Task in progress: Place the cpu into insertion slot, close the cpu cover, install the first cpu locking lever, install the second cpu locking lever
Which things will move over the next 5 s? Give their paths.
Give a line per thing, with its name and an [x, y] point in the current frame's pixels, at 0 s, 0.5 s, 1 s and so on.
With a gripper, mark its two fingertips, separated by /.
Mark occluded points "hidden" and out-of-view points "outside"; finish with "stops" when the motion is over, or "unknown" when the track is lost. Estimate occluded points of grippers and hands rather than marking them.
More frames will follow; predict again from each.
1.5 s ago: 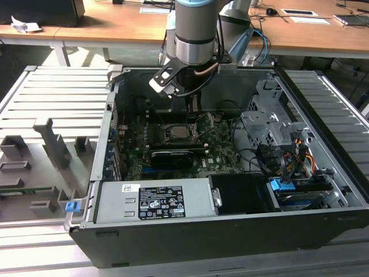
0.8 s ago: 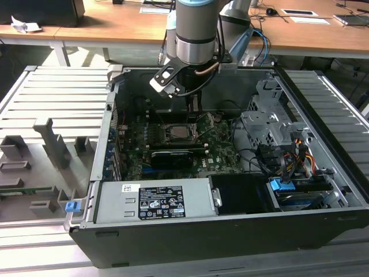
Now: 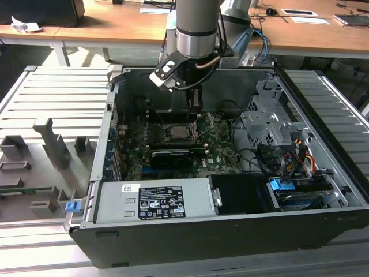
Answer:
gripper: [192, 120]/[192, 120] [194, 119]/[194, 118] [201, 118]/[201, 118] [204, 118]/[204, 118] [206, 118]/[206, 118] [208, 118]/[208, 118] [212, 118]/[212, 118] [215, 118]/[215, 118] [219, 117]/[219, 117] [220, 118]/[220, 118] [220, 121]/[220, 121]

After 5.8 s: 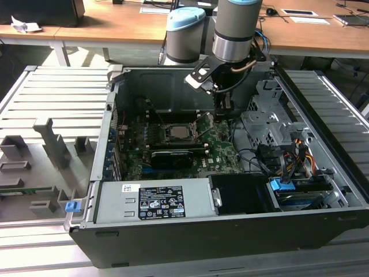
metal cpu socket cover: [203, 125] [201, 125] [198, 124] [194, 125] [183, 130] stops
gripper: [218, 122]/[218, 122] [213, 122]/[212, 122] [208, 122]/[208, 122] [205, 122]/[205, 122] [194, 124]/[194, 124] [192, 127]/[192, 127] [187, 127]/[187, 127] [184, 127]/[184, 127] [182, 127]/[182, 127] [181, 127]/[181, 127] [181, 125]/[181, 125]

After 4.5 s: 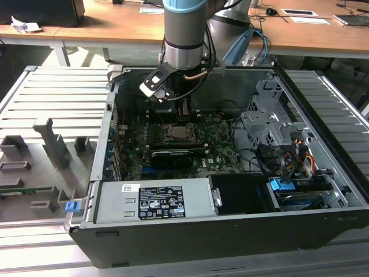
gripper: [181, 127]/[181, 127] [181, 125]/[181, 125] [181, 120]/[181, 120] [181, 118]/[181, 118] stops

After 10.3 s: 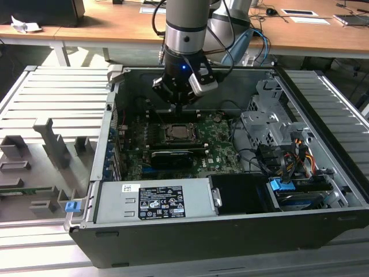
gripper: [178, 117]/[177, 117] [177, 117]/[177, 117] [177, 118]/[177, 118] [174, 118]/[173, 118] [173, 119]/[173, 119] [171, 119]/[171, 119] [164, 119]/[164, 119] [160, 119]/[160, 119] [153, 119]/[153, 119] [150, 119]/[150, 119] [148, 119]/[148, 119]

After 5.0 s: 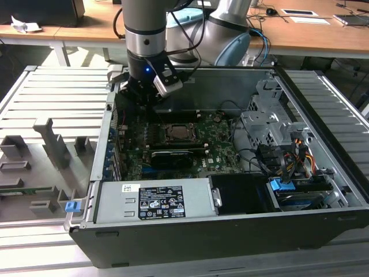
gripper: [148, 119]/[148, 119] [148, 117]/[148, 117] [148, 116]/[148, 116] [148, 114]/[148, 114] [148, 113]/[148, 113] [149, 113]/[149, 113] [150, 113]/[149, 113] [152, 113]/[152, 113] [154, 113]/[154, 113] [156, 113]/[156, 113] [160, 113]/[159, 113]

